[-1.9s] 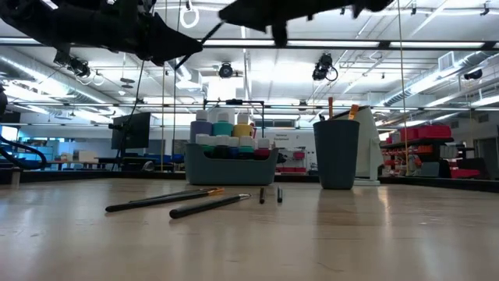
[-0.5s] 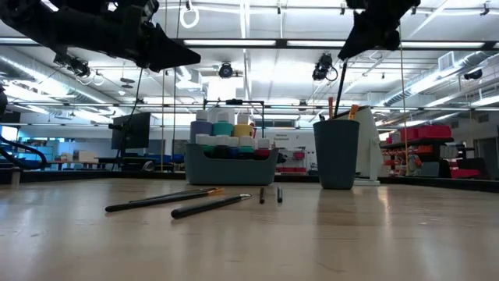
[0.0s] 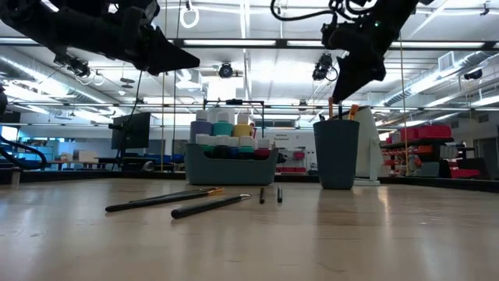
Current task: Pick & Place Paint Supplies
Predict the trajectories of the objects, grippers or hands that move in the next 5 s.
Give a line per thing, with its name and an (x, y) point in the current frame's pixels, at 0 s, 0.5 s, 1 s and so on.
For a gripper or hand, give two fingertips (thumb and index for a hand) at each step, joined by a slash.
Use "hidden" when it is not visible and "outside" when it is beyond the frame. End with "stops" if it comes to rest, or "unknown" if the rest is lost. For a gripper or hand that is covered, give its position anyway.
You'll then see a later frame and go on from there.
black paintbrush: (340, 133) (342, 146) (342, 146) (342, 146) (342, 146) (342, 146) (342, 146) hidden hidden hidden hidden
thick black brush with silver ferrule: (211, 205) (211, 205) (211, 205) (211, 205) (211, 205) (211, 205) (211, 205) (210, 205) (209, 205) (200, 203) (191, 178)
thin black paintbrush: (168, 196) (168, 196) (168, 196) (168, 196) (168, 196) (168, 196) (168, 196) (168, 196) (168, 196) (159, 195) (147, 192)
short black paintbrush: (262, 195) (262, 195) (262, 195) (262, 195) (262, 195) (262, 195) (262, 195) (262, 195) (262, 195) (270, 195) (275, 195)
robot's left gripper: (199, 63)/(199, 62) (199, 64)/(199, 63) (199, 65)/(199, 64) (197, 72)/(197, 71) (196, 74)/(197, 73) (196, 74)/(197, 73) (185, 98)/(184, 96) (187, 145)/(185, 142) (189, 150)/(189, 144) (190, 148)/(190, 143) (195, 140)/(193, 133)
robot's right gripper: (334, 103)/(334, 103) (315, 85)/(318, 86) outside/(264, 10) (253, 104)/(258, 123) (271, 176)/(277, 180) (251, 160)/(257, 166) (225, 125)/(229, 131) (227, 135)/(218, 139) (231, 196)/(222, 186) (230, 205)/(227, 203) (220, 175)/(219, 175)

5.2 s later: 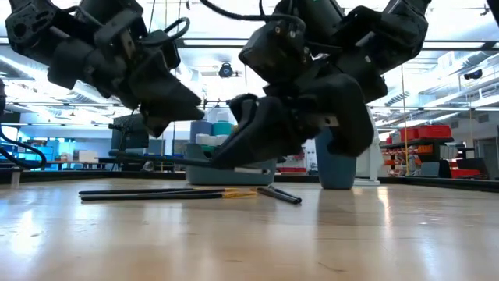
thick black brush with silver ferrule: (189, 162) (186, 145) (174, 129) (172, 126) (170, 129) (204, 80) (223, 26) (227, 19) (226, 16) (239, 20) (325, 30)
robot's left gripper: (203, 117)/(201, 105) (181, 123)/(178, 103) (185, 134)/(183, 118) (183, 137)/(181, 126) (189, 138)/(188, 136) (220, 80)/(220, 78) (236, 21)/(236, 19) (239, 20)/(239, 19) (239, 19)/(238, 17) (240, 32)/(239, 27) (239, 52)/(239, 48)
robot's right gripper: (217, 161)/(216, 161) (210, 140)/(210, 139) (207, 135)/(206, 134) (202, 125)/(202, 125) (204, 95)/(205, 90) (268, 11)/(270, 12) outside/(267, 4) outside outside outside (320, 6)/(320, 7)

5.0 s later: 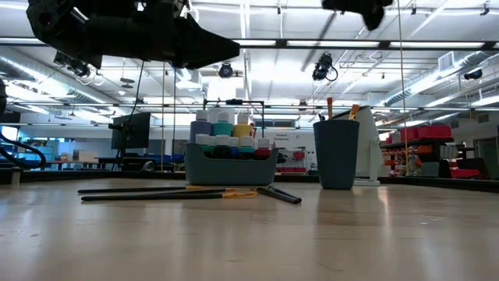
thick black brush with silver ferrule: (325, 30) (346, 95) (345, 134) (343, 147) stops
thin black paintbrush: (140, 189) (140, 189) (140, 189) (140, 189) (140, 189) (142, 188) (179, 125) (192, 55) (193, 30) (191, 31) (213, 30)
robot's left gripper: (239, 52)/(239, 48) (239, 56)/(239, 52) (225, 103)/(226, 101) (184, 160)/(187, 159) (197, 180)/(200, 182) (196, 190)/(198, 192) (229, 142)/(229, 142) outside outside outside outside
robot's right gripper: (320, 6)/(320, 7) (342, 76)/(342, 77) (337, 94)/(338, 95) (311, 18)/(311, 23) (293, 41)/(293, 45) (292, 30)/(292, 34) (292, 24)/(292, 29) (281, 17)/(281, 23) (207, 9)/(210, 24) (194, 4)/(196, 13) (210, 7)/(210, 8)

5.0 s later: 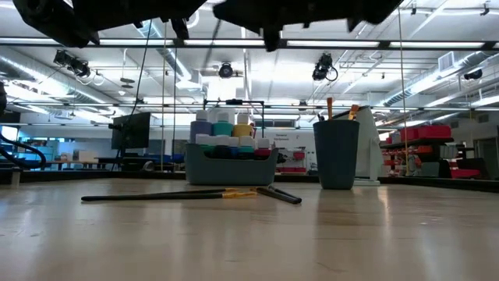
thin black paintbrush: (216, 30) (302, 41) (322, 96) (326, 120) (327, 139) (327, 147) (327, 147) (327, 147) (327, 147) (327, 147) hidden
passer-by's hand: outside outside (23, 152)/(18, 158) (65, 153)/(63, 159) (113, 154)/(116, 160) (136, 151)/(140, 157) outside outside outside outside outside
robot's left gripper: outside (226, 6)/(226, 4) (226, 7)/(226, 6) (226, 7)/(226, 6) (226, 9)/(226, 7) (226, 27)/(226, 26) (211, 91)/(211, 86) (201, 82)/(199, 74) (167, 100)/(160, 92) stops
robot's right gripper: (214, 11)/(214, 11) (296, 26)/(297, 26) (314, 88)/(314, 88) (322, 121)/(324, 121) (321, 121)/(325, 121) (306, 90)/(312, 91) (291, 26)/(293, 32) outside (214, 12)/(212, 23) (223, 146)/(221, 146) (244, 189)/(245, 185)

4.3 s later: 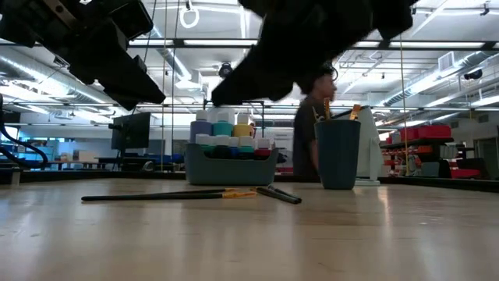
long black brush with gold ferrule: (168, 197) (168, 197) (168, 197) (193, 167) (235, 117) (281, 82) (321, 71) (346, 85) (356, 100) (344, 130) (340, 145)
slim black brush with gold ferrule: (192, 192) (192, 192) (192, 192) (199, 192) (211, 191) (219, 191) stops
robot's left gripper: (164, 100)/(157, 92) (164, 100)/(157, 92) (164, 100)/(157, 92) (164, 100)/(157, 92) (168, 99)/(162, 91) (192, 62)/(186, 57) (211, 49)/(210, 48) (215, 60)/(216, 60) stops
robot's right gripper: (215, 91)/(214, 98) (226, 165)/(227, 161) (245, 199)/(246, 195) (253, 196)/(253, 196) (279, 122)/(279, 122) (322, 64)/(322, 64) (347, 36)/(347, 36) (368, 41)/(368, 41) (373, 75)/(373, 75) (363, 84)/(360, 83) (360, 90)/(354, 86)

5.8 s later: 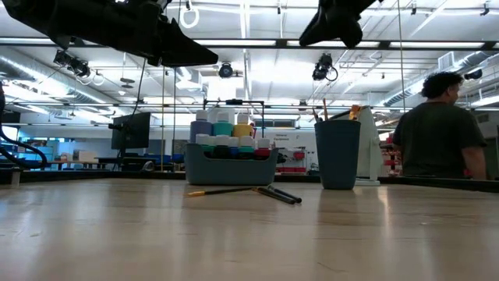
slim black brush with gold ferrule: (222, 191) (222, 191) (222, 191) (222, 191) (222, 191) (222, 191) (224, 191) (236, 164) (242, 126) (248, 123) (253, 120)
short black paintbrush: (274, 195) (274, 195) (274, 195) (274, 195) (274, 195) (274, 195) (272, 195) (262, 195) stops
short black brush with silver ferrule: (285, 194) (285, 194) (285, 194) (285, 194) (285, 194) (285, 194) (284, 194) (277, 194) stops
robot's left gripper: (217, 60)/(217, 59) (216, 63)/(217, 60) (208, 70)/(206, 62) (180, 58)/(176, 46) (203, 132)/(208, 129) (194, 188)/(201, 193) (192, 193)/(195, 195) (196, 166)/(196, 166) (199, 110)/(199, 110) stops
robot's right gripper: (301, 44)/(301, 41) (286, 32)/(285, 33) (264, 60)/(265, 65) (257, 88)/(258, 92) (249, 79)/(249, 86) (249, 80)/(249, 86) (249, 80)/(249, 86) (249, 80)/(249, 86) (239, 73)/(240, 80) (233, 129)/(234, 135) (228, 129)/(228, 129)

